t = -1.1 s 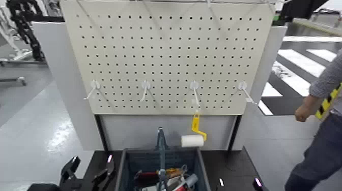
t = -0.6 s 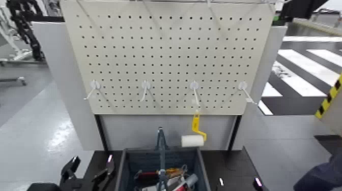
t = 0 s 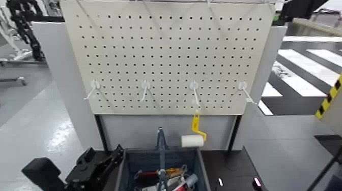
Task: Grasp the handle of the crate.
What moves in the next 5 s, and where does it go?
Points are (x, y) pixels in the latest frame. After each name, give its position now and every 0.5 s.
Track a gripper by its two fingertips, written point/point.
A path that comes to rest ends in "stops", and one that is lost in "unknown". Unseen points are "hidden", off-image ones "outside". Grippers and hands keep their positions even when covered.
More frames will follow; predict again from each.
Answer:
blue tool crate with handle: (162, 174) (162, 174) (162, 174) (162, 174) (162, 174) (162, 174) (162, 174) (162, 174) (164, 177) (167, 181) (170, 186)
left gripper: (91, 149)/(120, 146) (116, 148)/(134, 141) (136, 152)/(146, 141) (147, 154)/(152, 139) (155, 153)/(158, 137) (160, 150)/(163, 137) (168, 151)/(169, 142) (170, 154)/(172, 149) (173, 156)/(175, 151) (176, 161)/(178, 157) (181, 169)/(182, 165)

